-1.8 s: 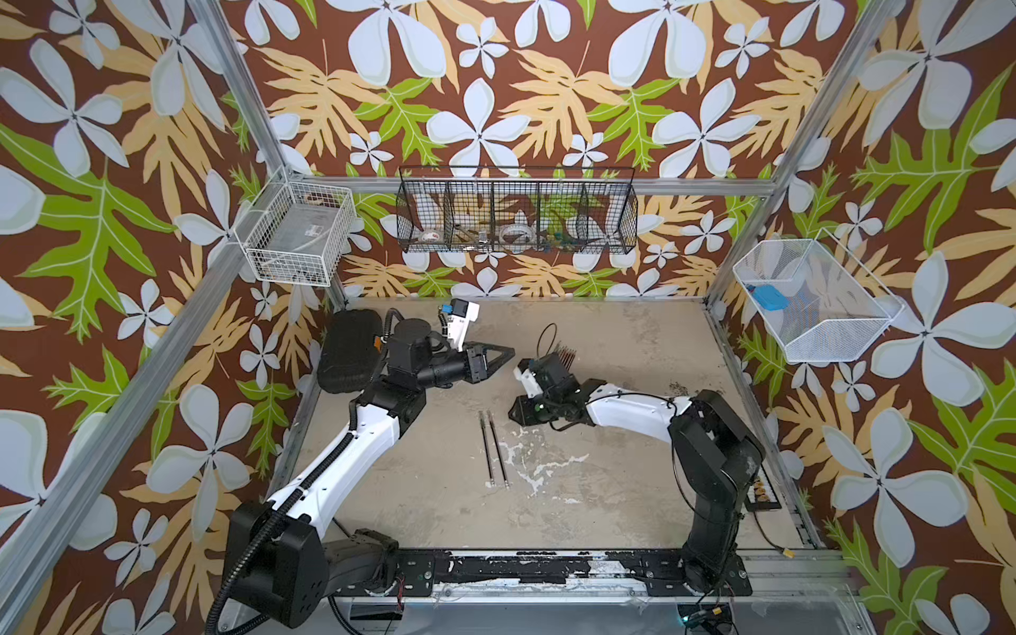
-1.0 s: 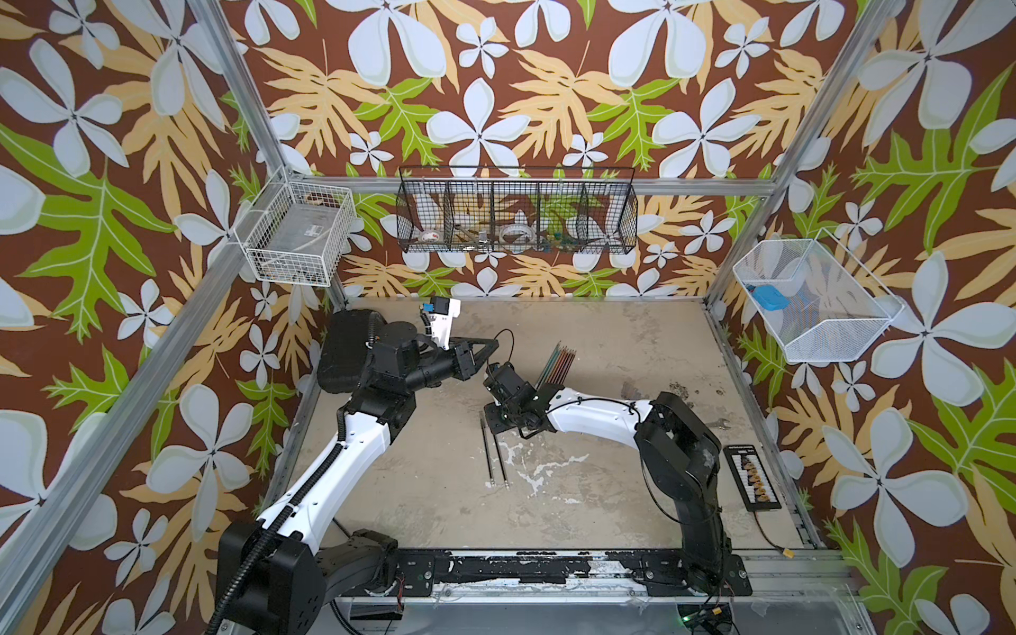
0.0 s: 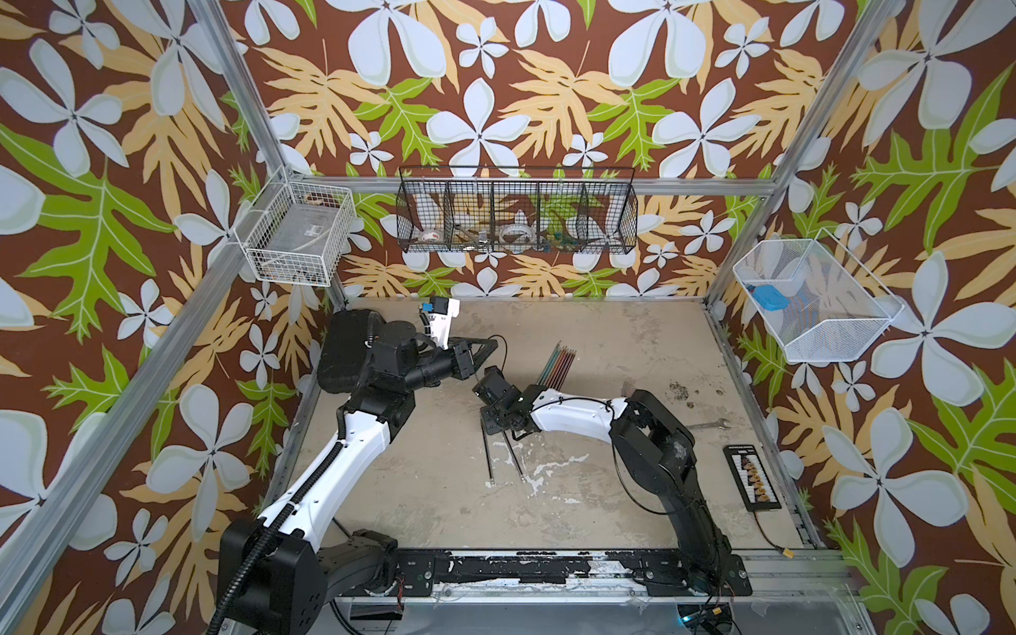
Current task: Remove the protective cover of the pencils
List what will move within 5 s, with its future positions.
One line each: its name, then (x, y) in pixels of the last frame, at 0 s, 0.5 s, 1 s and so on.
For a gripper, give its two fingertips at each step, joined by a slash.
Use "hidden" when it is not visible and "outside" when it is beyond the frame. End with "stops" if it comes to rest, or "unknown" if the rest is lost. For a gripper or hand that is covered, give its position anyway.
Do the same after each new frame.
green pencil: (513, 451) (567, 433) (605, 420) (613, 417) (606, 417) (588, 419) (579, 421) (579, 421) (579, 422) (573, 389) (562, 359)
clear pencil cap: hidden hidden (616, 381) (632, 376) (629, 380) (613, 384) (604, 386) (605, 387) (605, 384) (627, 393) (645, 400)
robot's left gripper: (490, 342)/(496, 342) (512, 356)/(519, 357) (587, 428)/(596, 435) (604, 438)/(609, 442) (591, 439)/(593, 440) (568, 445)/(571, 447) (570, 444)/(572, 445) (572, 443)/(575, 445) (574, 443)/(576, 445) (567, 447)/(570, 449) (569, 366)/(572, 368)
robot's right gripper: (497, 416)/(497, 416) (558, 389)/(559, 389) (619, 371)/(620, 372) (631, 375)/(631, 376) (626, 363)/(634, 366) (623, 377)/(633, 378) (608, 388)/(615, 390) (601, 385)/(606, 387) (604, 381)/(604, 382) (633, 362)/(634, 362) (648, 406)/(649, 406)

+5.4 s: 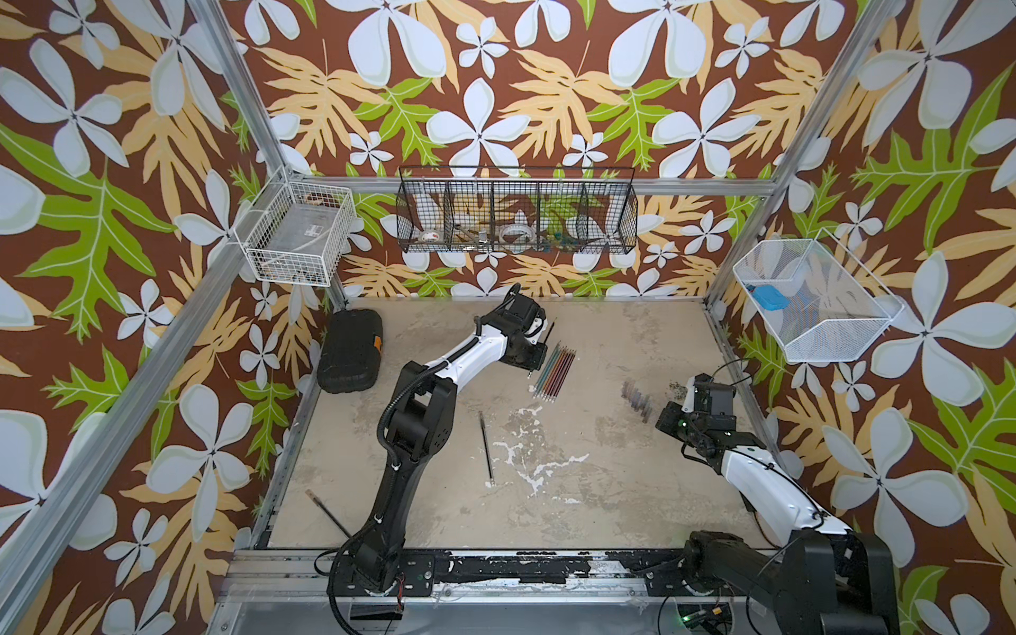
green pencil: (538, 349) (540, 365) stops
robot's left gripper: (539, 364)/(541, 365) (533, 377)/(535, 377) (533, 377)/(539, 379) (540, 365)/(545, 367) (540, 359)/(545, 360) (488, 349)/(495, 350) (408, 359)/(432, 347) (354, 472)/(370, 440) (350, 506)/(356, 470) (326, 512)/(332, 480) (319, 521)/(323, 493)
robot's right gripper: (663, 415)/(665, 416) (664, 414)/(665, 415) (661, 415)/(662, 415) (654, 419)/(656, 420) (653, 413)/(658, 416) (591, 403)/(597, 403) (491, 429)/(497, 426) (537, 428)/(543, 425) (556, 437)/(562, 434) (560, 446)/(566, 442) (562, 446)/(567, 443)

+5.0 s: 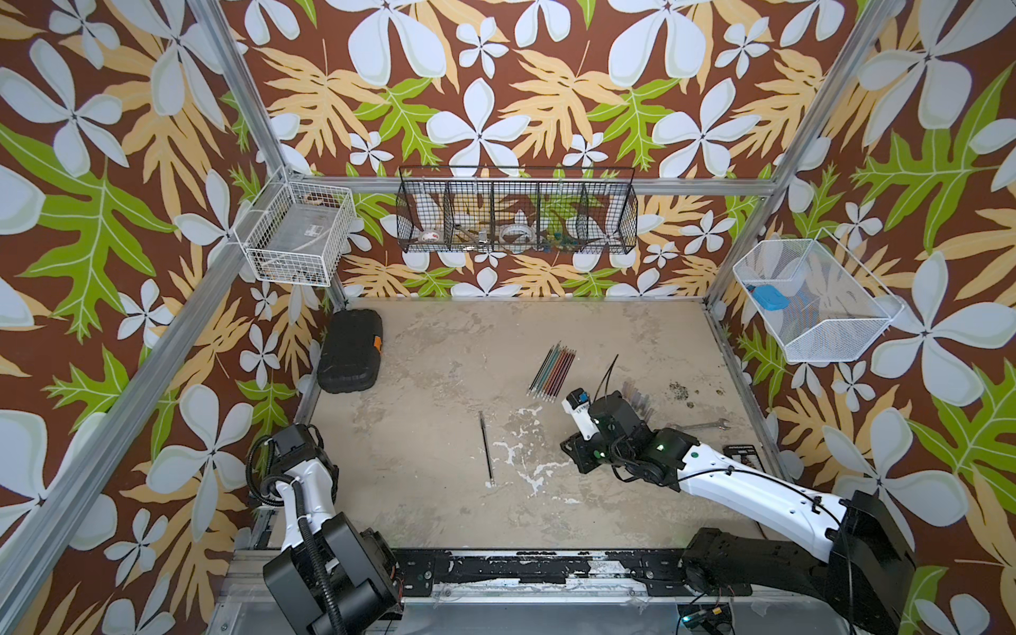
dark pencil: hidden hidden hidden (364, 461) (368, 449) (375, 445) (384, 444) (404, 434) (449, 417) (505, 398) (560, 394)
translucent pinkish pencil cap: hidden hidden hidden hidden hidden hidden hidden hidden hidden (513, 362) (585, 359)
robot's left gripper: (319, 521)/(323, 493) (325, 516)/(327, 499) (331, 493)/(333, 482) (334, 474)/(337, 464) (331, 454)/(335, 445) (341, 441)/(347, 435) (355, 442)/(360, 436) (381, 440)/(388, 434) (425, 429)/(428, 428) (505, 386)/(508, 386) (560, 388)/(562, 390)
robot's right gripper: (562, 446)/(567, 443) (567, 440)/(574, 437) (572, 438)/(578, 435) (575, 437)/(581, 434) (578, 433)/(584, 431) (592, 421)/(598, 420) (594, 419)/(600, 418) (596, 418)/(601, 417) (597, 418)/(602, 416) (586, 414)/(598, 410) (603, 385)/(621, 383)

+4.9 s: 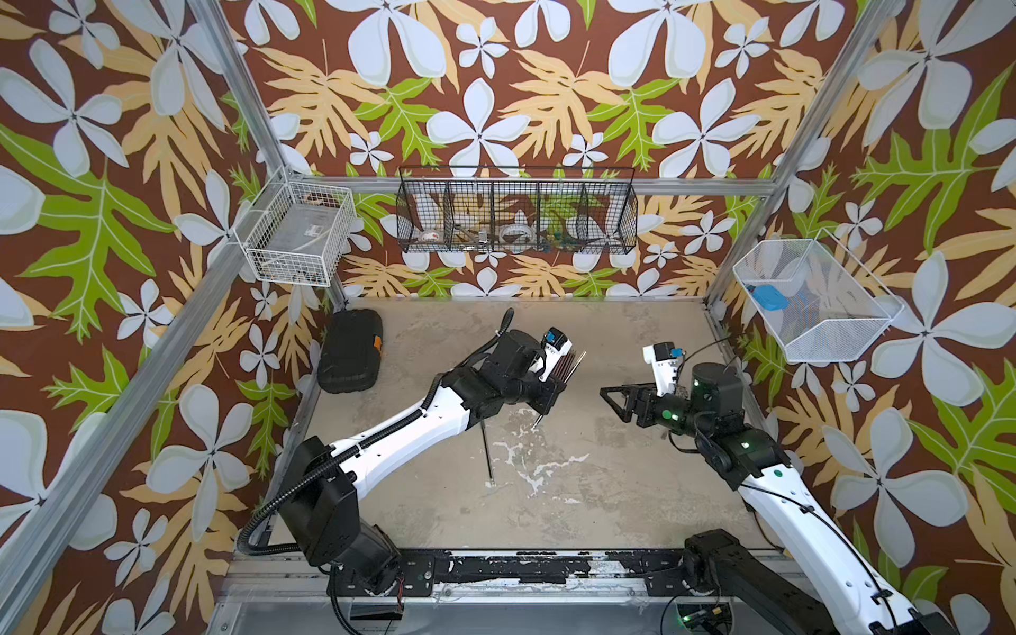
dark pencil: (559, 392) (565, 403) (578, 413) (583, 408) (587, 403) (592, 398) (590, 398) (589, 398) (589, 398) (572, 360) (540, 337)
translucent pinkish pencil cap: (583, 357) (594, 368) (606, 383) (611, 377) (616, 372) (621, 367) (617, 369) (629, 359) (646, 346) hidden hidden
robot's left gripper: (561, 385)/(564, 386) (570, 397)/(573, 399) (581, 409)/(583, 411) (584, 409)/(586, 411) (578, 407)/(592, 421) (585, 414)/(588, 417) (583, 414)/(586, 416) (584, 415)/(586, 417) (583, 413)/(585, 415) (558, 369)/(560, 370) (527, 349)/(530, 349)
robot's right gripper: (601, 391)/(619, 389) (597, 380)/(607, 382) (595, 372)/(598, 374) (602, 373)/(603, 373) (621, 357)/(622, 358) (620, 359)/(625, 362) (617, 368)/(621, 372) (614, 365)/(614, 365) (646, 344)/(646, 345) (668, 394)/(669, 395) (669, 429)/(671, 430)

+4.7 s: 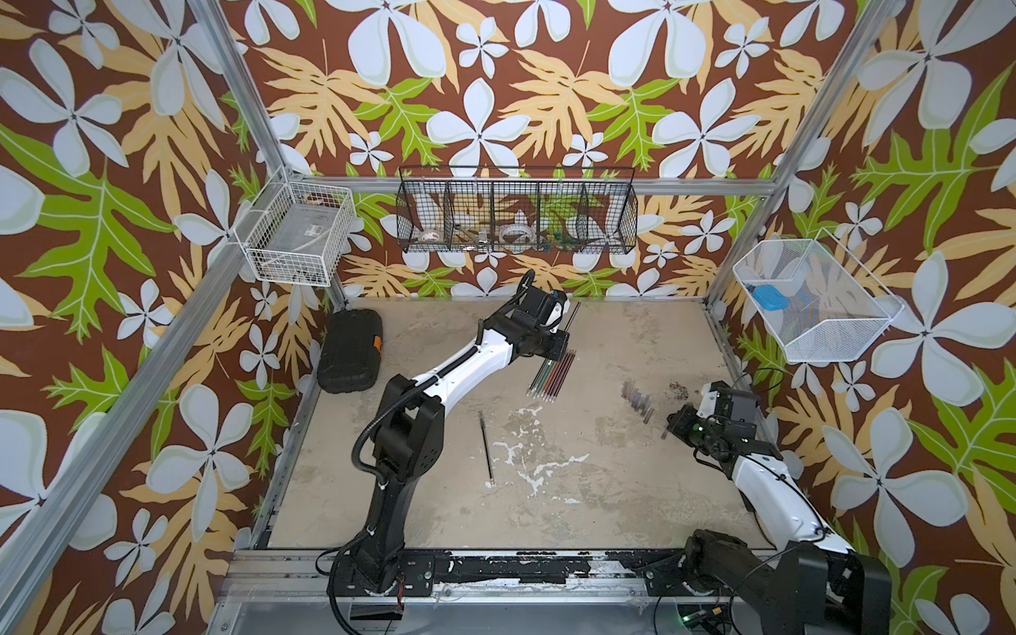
dark pencil: (562, 335) (525, 338) (521, 344) (521, 347) (521, 351) (528, 361) stops
robot's left gripper: (560, 345)/(563, 346) (524, 350)/(526, 350) (518, 354)/(521, 354) (519, 356)/(521, 356) (518, 364)/(521, 364) (526, 372)/(529, 373) (528, 372)/(538, 374) (535, 334)/(544, 336) (505, 307)/(514, 307) (494, 304)/(503, 303) (496, 304)/(505, 304)
robot's right gripper: (670, 418)/(671, 419) (662, 425)/(663, 426) (656, 417)/(658, 418) (653, 415)/(658, 419) (657, 410)/(663, 414) (658, 416)/(664, 420) (657, 417)/(662, 420) (586, 420)/(593, 420) (503, 408)/(510, 405) (475, 415)/(486, 411) (479, 418)/(486, 416)

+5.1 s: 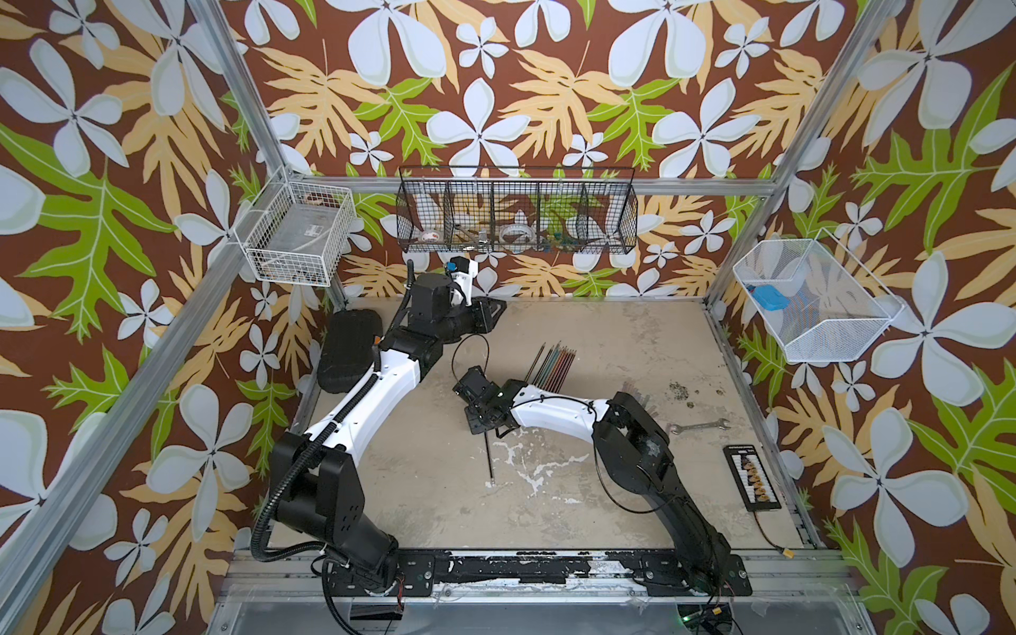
dark blue pencil: (486, 446) (527, 441) (642, 439) (649, 438) (649, 420) (642, 421) (640, 418) (625, 402) (624, 389) (616, 398) (615, 402)
robot's left gripper: (496, 304)/(505, 304) (506, 312)/(513, 311) (579, 366)/(586, 368) (618, 409)/(627, 415) (623, 417)/(632, 424) (630, 429)/(639, 435) (634, 436)/(636, 438) (613, 419)/(616, 421) (609, 409)/(611, 411) (597, 414)/(599, 417) (596, 417)/(597, 420)
robot's right gripper: (480, 418)/(485, 417) (517, 405)/(518, 405) (665, 392)/(666, 393) (664, 396)/(665, 397) (676, 384)/(676, 385) (668, 387)/(668, 388) (671, 386)/(671, 387) (669, 373)/(686, 381) (657, 385)/(670, 390) (653, 398)/(663, 402) (650, 401)/(655, 403)

